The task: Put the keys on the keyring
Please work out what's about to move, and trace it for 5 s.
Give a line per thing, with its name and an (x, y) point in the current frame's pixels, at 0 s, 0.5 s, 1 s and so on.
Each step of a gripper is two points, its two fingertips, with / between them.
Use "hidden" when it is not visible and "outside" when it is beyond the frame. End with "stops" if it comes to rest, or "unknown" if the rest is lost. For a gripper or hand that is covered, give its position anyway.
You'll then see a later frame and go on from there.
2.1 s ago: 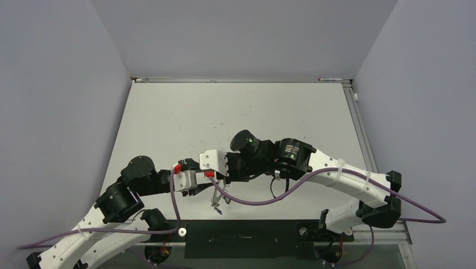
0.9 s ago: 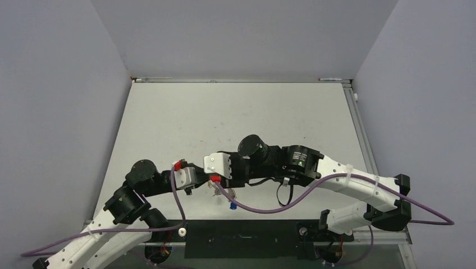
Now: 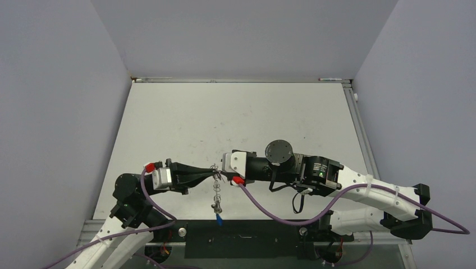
large metal keyring disc: (216, 185) (217, 181) (216, 185) (216, 186) (214, 185) (215, 180) (215, 179) (214, 175) stops
key with blue tag: (219, 218) (220, 208) (221, 215) (219, 215) (212, 210) (216, 204) (226, 204) (225, 197) (220, 201) (211, 200) (212, 197)
key with black tag: (216, 207) (219, 200) (219, 205) (222, 203) (220, 197) (220, 188) (217, 194) (216, 181) hidden hidden hidden
robot's left gripper: (215, 169)/(216, 171) (215, 170)/(216, 172) (215, 170)/(215, 172) (214, 171)/(215, 173) (214, 171)/(215, 173) (214, 168)/(214, 170) (212, 165)/(213, 167) (212, 163)/(212, 165) (213, 162)/(213, 163) (213, 161)/(213, 163) (210, 153)/(216, 170)
robot's right gripper: (220, 171)/(221, 161) (219, 172)/(219, 164) (216, 175)/(216, 170) (219, 179)/(218, 168) (219, 174)/(218, 171) (218, 172)/(218, 169) (216, 171)/(217, 169) (217, 169)/(217, 166) (215, 172)/(215, 169) (218, 166)/(218, 163) (219, 163)/(220, 160)

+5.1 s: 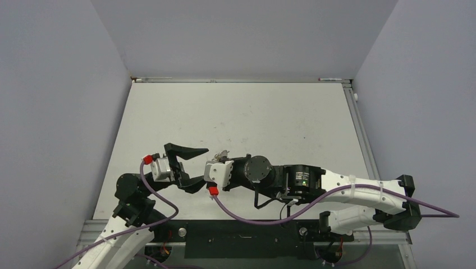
large metal keyring disc: (217, 172) (220, 151) (230, 145) (224, 146) (217, 159) (218, 156) (218, 149) (226, 136) (244, 142) (237, 160) (229, 168)
key with blue tag: (212, 197) (204, 166) (217, 147) (217, 146) (206, 157) hidden hidden hidden hidden (219, 187) (219, 188)
key with black tag: hidden (221, 174) hidden hidden (199, 187) (210, 186) (219, 170) (225, 152) (251, 149) (257, 168) (251, 179)
key with yellow tag: hidden hidden hidden hidden (224, 167) hidden hidden hidden (236, 160) hidden hidden
robot's left gripper: (208, 149)/(216, 172) (204, 146)/(213, 167) (212, 147)/(219, 164) (213, 148)/(219, 163) (215, 147)/(219, 157) (216, 150)/(216, 152) (213, 144)/(214, 145) (225, 127)/(226, 128) (247, 118)/(248, 119) (217, 166)/(218, 167) (205, 167)/(214, 168)
robot's right gripper: (220, 162)/(220, 159) (230, 137)/(231, 135) (226, 131)/(228, 129) (220, 138)/(222, 136) (215, 145)/(217, 143) (212, 148)/(214, 147) (229, 141)/(246, 131) (264, 126)/(286, 121) (280, 127)/(300, 123) (272, 132)/(292, 128) (263, 136)/(283, 130)

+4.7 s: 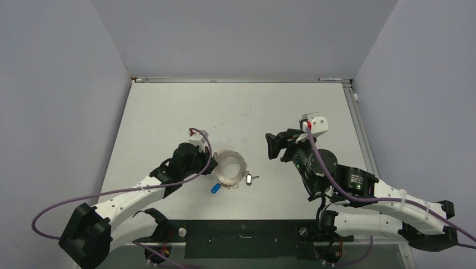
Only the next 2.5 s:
robot's left gripper: (216, 163)/(217, 163) (189, 162)/(209, 161) (168, 148)/(192, 151) (161, 150)/(186, 153) (167, 151)/(191, 157) (163, 152)/(188, 157)
robot's right gripper: (267, 133)/(288, 129) (260, 137)/(280, 132) (250, 142)/(273, 136) (252, 150)/(275, 144) (250, 154)/(273, 149) (234, 155)/(259, 149)

